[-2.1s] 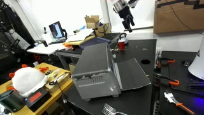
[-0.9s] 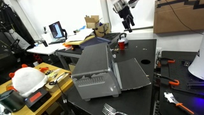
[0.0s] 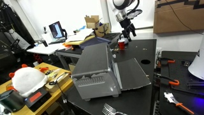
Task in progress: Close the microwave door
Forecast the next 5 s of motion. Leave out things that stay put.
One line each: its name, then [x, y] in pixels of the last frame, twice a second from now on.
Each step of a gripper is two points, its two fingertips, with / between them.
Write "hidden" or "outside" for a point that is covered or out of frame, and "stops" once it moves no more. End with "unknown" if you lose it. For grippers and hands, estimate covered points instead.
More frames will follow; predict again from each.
gripper: [135, 36]/[131, 41] [135, 44]/[129, 47] [136, 48]/[130, 51] [137, 53]/[132, 55] [136, 59]/[130, 61] [135, 61]/[129, 61] [137, 59]/[130, 57] [136, 62]/[129, 58] [134, 63]/[127, 58] [128, 59]/[122, 53] [124, 55]/[118, 49]

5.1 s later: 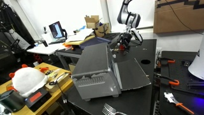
gray microwave door: [131, 73] [131, 73] [131, 73] [131, 73] [131, 73] [131, 73] [131, 73] [131, 72] [130, 71] [129, 69] [127, 68]
gripper: [124, 55]/[119, 49] [131, 56]/[126, 52] [133, 59]/[129, 55] [133, 59]/[129, 55] [133, 59]/[130, 55] [133, 60]/[130, 57] [133, 61]/[130, 58] [133, 61]/[130, 57] [132, 59]/[129, 55] [130, 57]/[125, 53] [128, 55]/[122, 52]

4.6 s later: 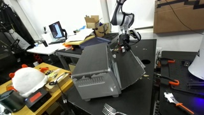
gray microwave door: [128, 68] [127, 67] [123, 67] [119, 67] [115, 66] [113, 66] stops
gripper: [130, 57]/[125, 53] [128, 55]/[122, 52] [127, 54]/[120, 51] [124, 53]/[116, 50] [121, 53]/[112, 50] [118, 54]/[109, 50] [117, 51]/[109, 47] [120, 42]/[114, 40] [122, 35]/[117, 35] [121, 29]/[117, 30] [118, 26]/[114, 27]

